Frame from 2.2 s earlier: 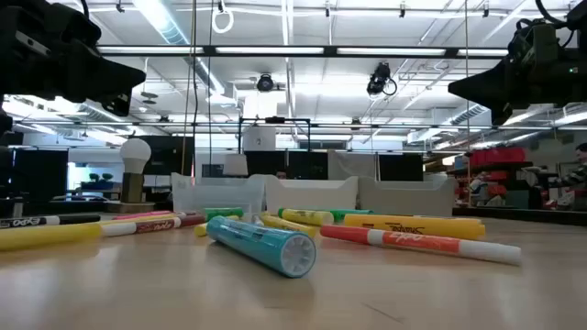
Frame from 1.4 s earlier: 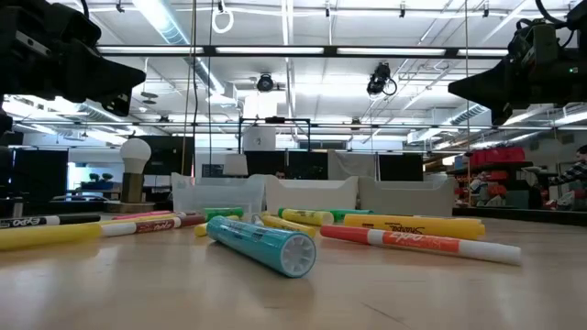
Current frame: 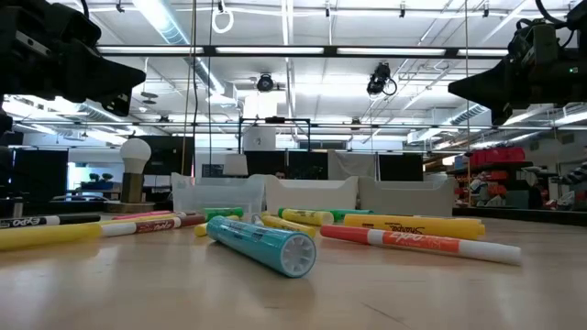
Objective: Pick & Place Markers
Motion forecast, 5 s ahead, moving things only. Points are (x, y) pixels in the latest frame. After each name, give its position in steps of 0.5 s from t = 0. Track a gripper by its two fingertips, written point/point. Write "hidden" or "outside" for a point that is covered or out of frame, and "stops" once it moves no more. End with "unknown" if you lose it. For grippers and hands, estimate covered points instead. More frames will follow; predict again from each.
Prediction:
robot's left gripper: (143, 79)/(141, 78) (143, 79)/(141, 78) (143, 79)/(141, 78) (145, 76)/(144, 75) (154, 67)/(153, 65) (155, 68)/(154, 66) (155, 67)/(154, 66) (155, 68)/(154, 66) (155, 68)/(154, 66) (157, 70)/(156, 69) (158, 71)/(157, 70)
robot's right gripper: (449, 90)/(449, 90) (449, 90)/(449, 90) (449, 88)/(449, 89) (450, 72)/(449, 73) (432, 151)/(433, 155) (427, 204)/(429, 205) (429, 231)/(430, 229) (423, 223)/(423, 223) (393, 145)/(393, 145) (413, 162)/(413, 162) (402, 199)/(402, 199)

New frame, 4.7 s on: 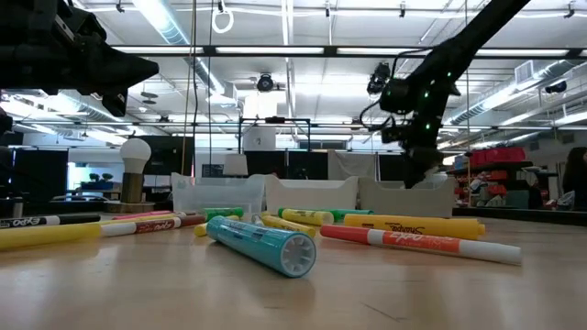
teal green marker: (341, 214) (341, 214) (341, 214) (341, 214) (341, 214) (342, 210) (343, 200) (344, 189) (340, 150) (338, 134) (338, 131)
robot's left gripper: (158, 71)/(157, 70) (158, 71)/(157, 70) (158, 71)/(157, 70) (158, 71)/(157, 70) (155, 53)/(154, 52) (152, 14)/(150, 12) (199, 32)/(198, 31) (245, 29)/(245, 27) (287, 54)/(287, 48) (328, 109)/(327, 115) (321, 128)/(320, 131)
robot's right gripper: (409, 188)/(409, 188) (398, 198)/(397, 196) (393, 197)/(393, 195) (396, 192)/(396, 189) (359, 126)/(361, 127) (356, 162)/(365, 165) (354, 221)/(364, 220) (360, 215)/(362, 214) (357, 147)/(357, 148) (357, 141)/(357, 141) (355, 136)/(354, 137)

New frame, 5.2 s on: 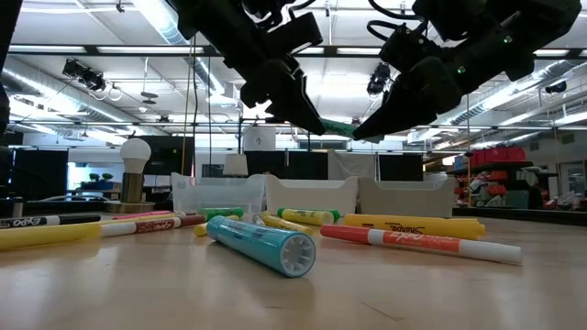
teal green marker: (338, 129) (266, 130) (225, 148) (224, 184) (224, 200) (225, 207) stops
robot's left gripper: (321, 128)/(320, 130) (249, 134)/(247, 137) (204, 141)/(204, 143) (214, 180)/(214, 182) (222, 186)/(221, 189) (219, 154)/(223, 160) (257, 125)/(262, 125) (281, 124)/(287, 121) (268, 134)/(273, 133) (266, 109)/(272, 109) (271, 114)/(277, 112)
robot's right gripper: (355, 136)/(354, 137) (368, 130)/(368, 132) (363, 115)/(363, 119) (363, 115)/(363, 118) (363, 115)/(363, 119) (363, 115)/(364, 120) (384, 147)/(383, 151) (381, 152)/(383, 153) (411, 184)/(409, 190) (398, 174)/(395, 179) (388, 179)/(387, 178)

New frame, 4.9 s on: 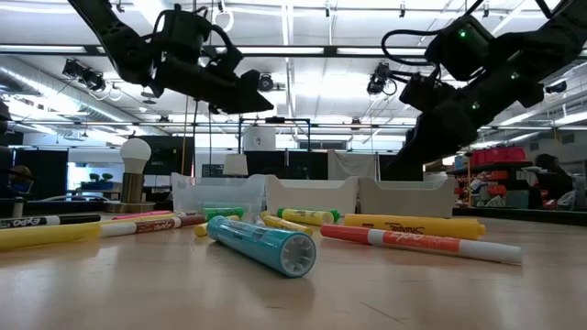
yellow highlighter: (427, 222) (427, 222) (427, 222) (411, 210) (345, 132) (310, 160) hidden hidden hidden hidden hidden
robot's left gripper: (268, 109)/(274, 108) (286, 95)/(293, 89) (288, 82)/(294, 74) (284, 87)/(291, 80) (265, 134)/(268, 132) (262, 72)/(262, 68) (257, 89)/(258, 87) (254, 93)/(256, 91) (257, 89)/(258, 86) (256, 91)/(256, 88) (238, 118)/(238, 116)
robot's right gripper: (387, 173)/(385, 174) (403, 186)/(401, 190) (453, 235)/(450, 233) (427, 208)/(427, 208) (362, 128)/(362, 128) (321, 166)/(321, 165) (321, 193)/(321, 193) (310, 189)/(311, 187) (312, 117)/(315, 118) (355, 120)/(356, 125) (377, 161)/(378, 164)

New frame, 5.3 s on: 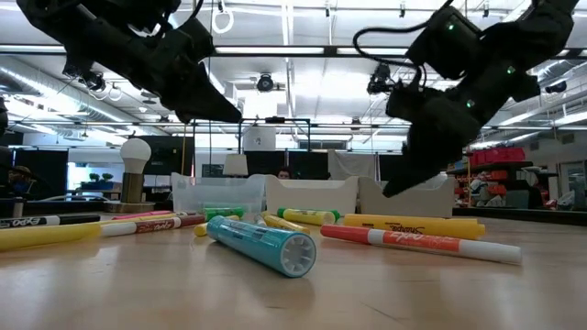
robot's left gripper: (239, 119)/(239, 117) (239, 121)/(240, 119) (242, 116)/(243, 113) (245, 117)/(247, 115) (249, 108)/(251, 107) (250, 107)/(252, 105) (250, 107)/(251, 105) (236, 109)/(237, 107) (211, 135)/(214, 131) (217, 191)/(233, 186) (224, 217)/(231, 217)
robot's right gripper: (386, 192)/(385, 196) (397, 210)/(395, 208) (416, 245)/(415, 243) (412, 158)/(412, 158) (413, 164)/(413, 164) (404, 200)/(405, 200) (390, 173)/(394, 171) (351, 107)/(354, 112) (349, 103)/(349, 113) (345, 92)/(345, 102) (345, 90)/(345, 101)

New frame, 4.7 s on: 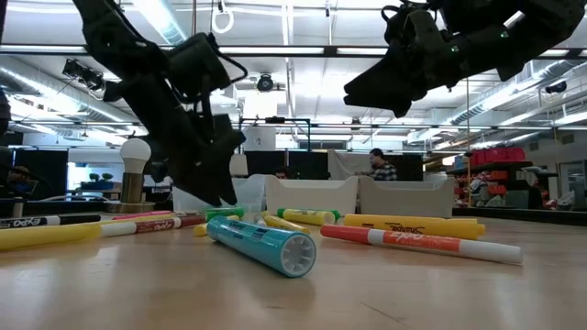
bright green highlighter: (223, 214) (222, 214) (230, 149) (225, 140) (223, 165) (220, 191) (218, 206) stops
robot's left gripper: (220, 206)/(233, 204) (226, 215)/(230, 215) (229, 128)/(233, 127) (225, 170)/(227, 171) (226, 202)/(228, 203) (227, 172)/(232, 173) (237, 129)/(240, 125) (244, 130)/(249, 122) (238, 126)/(242, 120) stops
robot's right gripper: (345, 91)/(345, 101) (345, 90)/(345, 101) (345, 90)/(344, 100) (342, 87)/(343, 97) (342, 88)/(343, 98) (342, 89)/(343, 99) (346, 101)/(348, 112) (293, 146)/(303, 154) (261, 197)/(276, 200) (260, 210)/(270, 211) (259, 220)/(264, 220)

